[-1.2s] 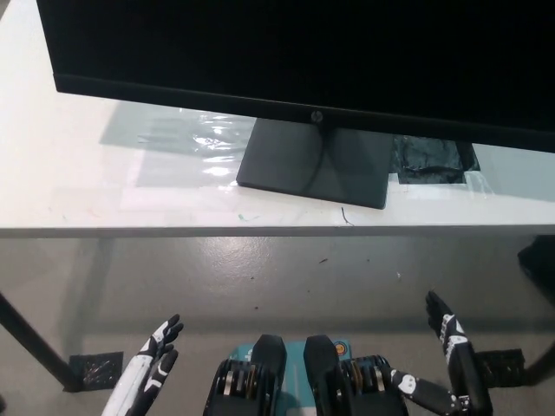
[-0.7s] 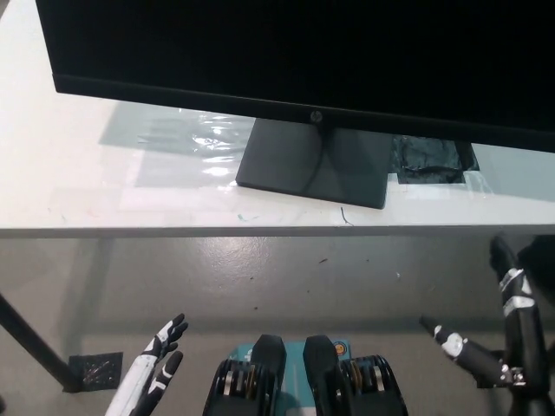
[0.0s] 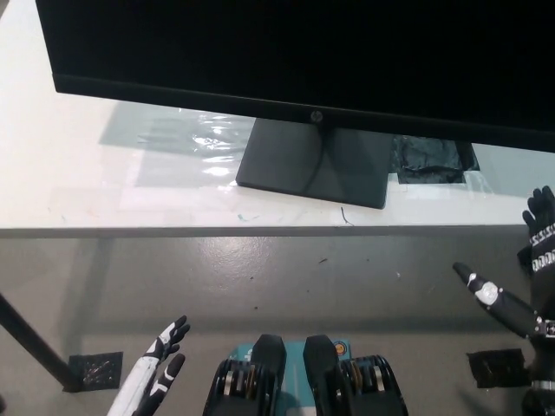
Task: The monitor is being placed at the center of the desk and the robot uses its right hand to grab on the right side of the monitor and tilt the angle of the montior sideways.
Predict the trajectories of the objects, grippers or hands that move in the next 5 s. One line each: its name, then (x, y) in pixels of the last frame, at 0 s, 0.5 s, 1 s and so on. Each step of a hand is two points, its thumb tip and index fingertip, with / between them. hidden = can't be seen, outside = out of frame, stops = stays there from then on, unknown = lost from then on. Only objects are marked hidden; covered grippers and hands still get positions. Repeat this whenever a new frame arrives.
black HP monitor with stand: (308, 76) (308, 76) (308, 76) (308, 76) (308, 76) (308, 76) (308, 76) (308, 76) (304, 75) (293, 70) (285, 68)
right robot hand: (456, 265)/(547, 187) (473, 229)/(553, 157) (478, 211)/(553, 151) (482, 203)/(553, 147) (477, 185)/(545, 140) (478, 175)/(542, 134) (483, 158)/(544, 122) (487, 139)/(546, 109) (483, 134)/(544, 104) (483, 118)/(542, 90) (483, 104)/(540, 80)

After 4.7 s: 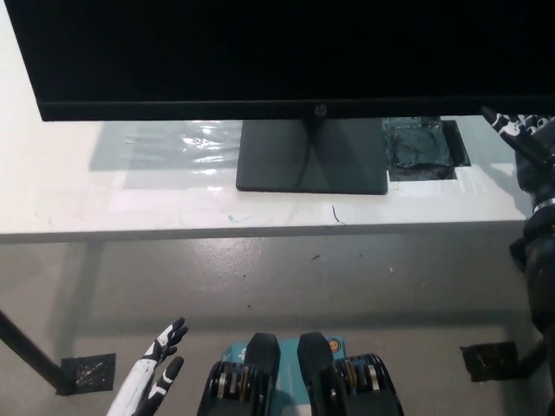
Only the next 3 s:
right robot hand: (484, 109)/(542, 83) (482, 101)/(539, 77) (478, 96)/(536, 72) (469, 144)/(521, 99) (459, 242)/(527, 172) (431, 328)/(509, 239) (397, 361)/(472, 265)

